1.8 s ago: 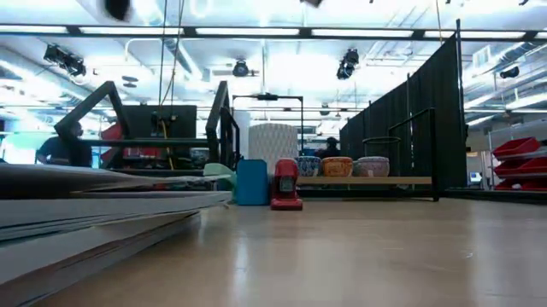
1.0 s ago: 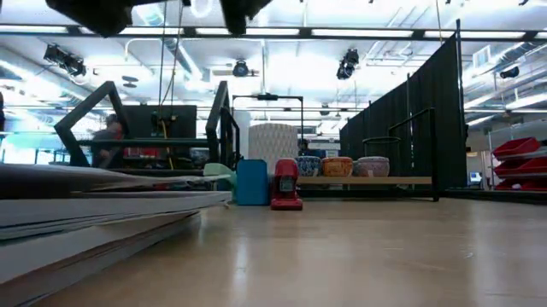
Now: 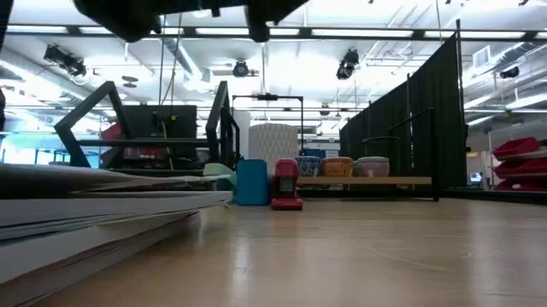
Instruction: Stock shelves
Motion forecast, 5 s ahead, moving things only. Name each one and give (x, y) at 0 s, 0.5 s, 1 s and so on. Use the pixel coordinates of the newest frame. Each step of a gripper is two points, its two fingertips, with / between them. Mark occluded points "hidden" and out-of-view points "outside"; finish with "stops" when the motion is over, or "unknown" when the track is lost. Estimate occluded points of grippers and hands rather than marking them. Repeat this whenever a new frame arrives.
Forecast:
brown-covered notebook: (77, 181) (77, 181) (77, 181) (77, 180) (77, 189) (77, 138) (94, 169) (98, 181) stops
stack of notebooks: (85, 232) (85, 232) (85, 232) (85, 232) (86, 233) (117, 224) (124, 222) (124, 222) (123, 222) (121, 222) (118, 222)
left gripper: (131, 42)/(260, 42) outside outside outside outside (150, 85)/(168, 91) (189, 112)/(222, 110) (122, 137)/(140, 135) (74, 162)/(90, 161) (38, 186)/(58, 185) (34, 200)/(56, 200)
right gripper: outside outside outside outside (361, 13)/(365, 3) (361, 18)/(366, 2) (352, 41)/(358, 21) (325, 83)/(334, 74) (304, 138)/(312, 130) (285, 196)/(291, 186) (275, 223)/(276, 214)

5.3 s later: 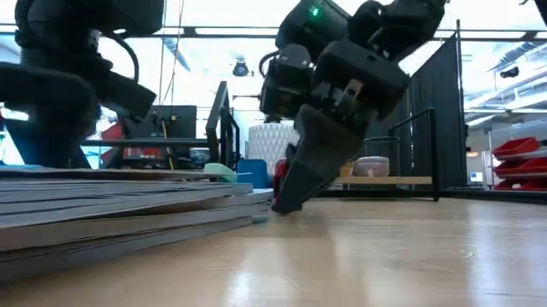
stack of notebooks: (115, 222) (115, 222) (115, 222) (118, 222) (118, 219) (115, 219) (109, 220) stops
left gripper: (60, 200)/(81, 200) outside outside outside outside outside outside outside outside outside (83, 201)/(100, 201)
right gripper: (278, 212)/(273, 206) (252, 169)/(247, 162) (259, 203)/(252, 198) (256, 205)/(248, 200) (265, 180)/(257, 174) (255, 180)/(244, 170) (224, 235)/(210, 222) (218, 235)/(208, 224) (233, 229)/(222, 219) (248, 224)/(237, 214) (254, 218)/(243, 209)

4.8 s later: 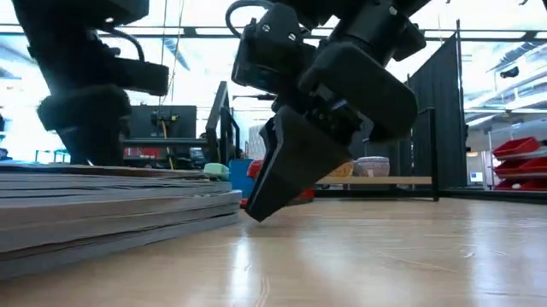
brown-covered notebook: (98, 181) (98, 181) (105, 181) (107, 182) (107, 182) (107, 182) (107, 182) (108, 182) stops
left gripper: (92, 203)/(109, 203) (69, 197)/(86, 197) (66, 161)/(78, 159) outside outside outside outside outside outside outside outside
right gripper: (257, 221)/(246, 211) (248, 214)/(239, 205) (275, 189)/(266, 182) (272, 190)/(263, 184) (259, 199)/(250, 194) (252, 182)/(244, 176) (255, 171)/(244, 161) (178, 195)/(169, 177) (79, 226)/(75, 199) (43, 207)/(41, 178) (196, 123)/(186, 115)

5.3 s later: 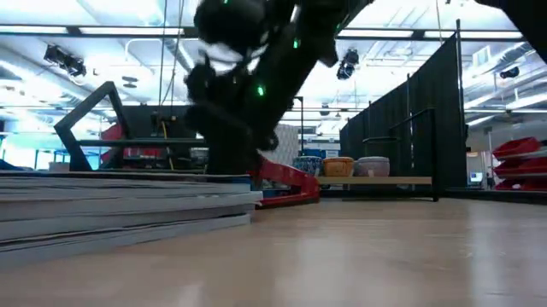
brown-covered notebook: (111, 183) (111, 181) (111, 183) (120, 121) (128, 185) (128, 185) (128, 185) (116, 185) (111, 185) stops
left gripper: outside outside outside outside outside outside (21, 209)/(38, 209) (13, 211)/(30, 211) (5, 197)/(20, 195) (108, 129)/(117, 125) (190, 112)/(201, 110)
right gripper: (231, 200)/(218, 196) (218, 200)/(209, 183) (214, 186)/(209, 173) (229, 107)/(220, 85) (220, 130)/(214, 124) (258, 179)/(245, 171) (295, 229)/(277, 217) (264, 223)/(255, 214) (256, 196)/(249, 190) (330, 111)/(325, 105) (396, 64)/(392, 57)

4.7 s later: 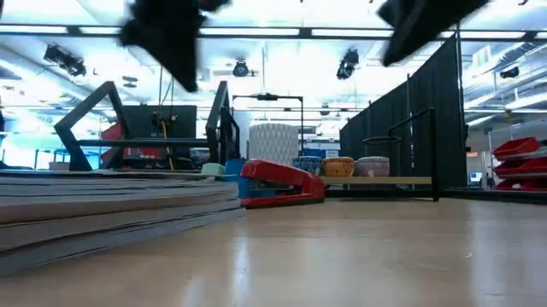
mint green stapler: (214, 182) (210, 182) (206, 182) (190, 159) (153, 111) (17, 138) hidden (0, 179) stops
left gripper: (190, 92)/(196, 89) (190, 128)/(204, 126) (190, 165)/(213, 164) (175, 161)/(200, 162) (137, 112)/(153, 113) (0, 130)/(0, 126) (0, 180)/(0, 174) (7, 108)/(16, 105) (160, 129)/(205, 125) (215, 176)/(273, 175) (236, 184)/(268, 186)
right gripper: (386, 66)/(383, 60) (403, 62)/(399, 56) (420, 58)/(416, 52) (426, 56)/(422, 49) (419, 55)/(414, 48) (412, 42)/(407, 36) (387, 37)/(382, 31) (351, 59)/(346, 54) (395, 37)/(390, 32) (411, 22)/(406, 17) (410, 20)/(405, 15)

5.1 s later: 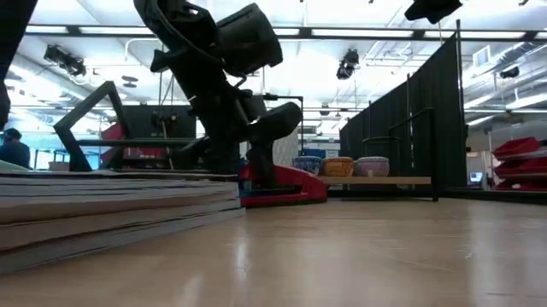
red stapler: (282, 186) (276, 157) (128, 88) (47, 143) (47, 165) (30, 170) stops
blue tape dispenser: (258, 182) (256, 183) (256, 183) (256, 183) (256, 183) (256, 183) (256, 183) (256, 183) (252, 143) (248, 103) (244, 63)
left gripper: (239, 183)/(268, 186) (234, 141)/(265, 147) (98, 68)/(128, 72) (4, 124)/(32, 124) (0, 179)/(26, 181) (45, 125)/(63, 125) (202, 71)/(242, 60) (218, 153)/(261, 151) (210, 115)/(252, 115) (203, 77)/(244, 80) (195, 38)/(235, 44)
right gripper: (409, 20)/(404, 14) (409, 20)/(404, 14) (408, 19)/(403, 14) (404, 26)/(400, 20) (397, 18)/(391, 12) (393, 15)/(389, 9) stops

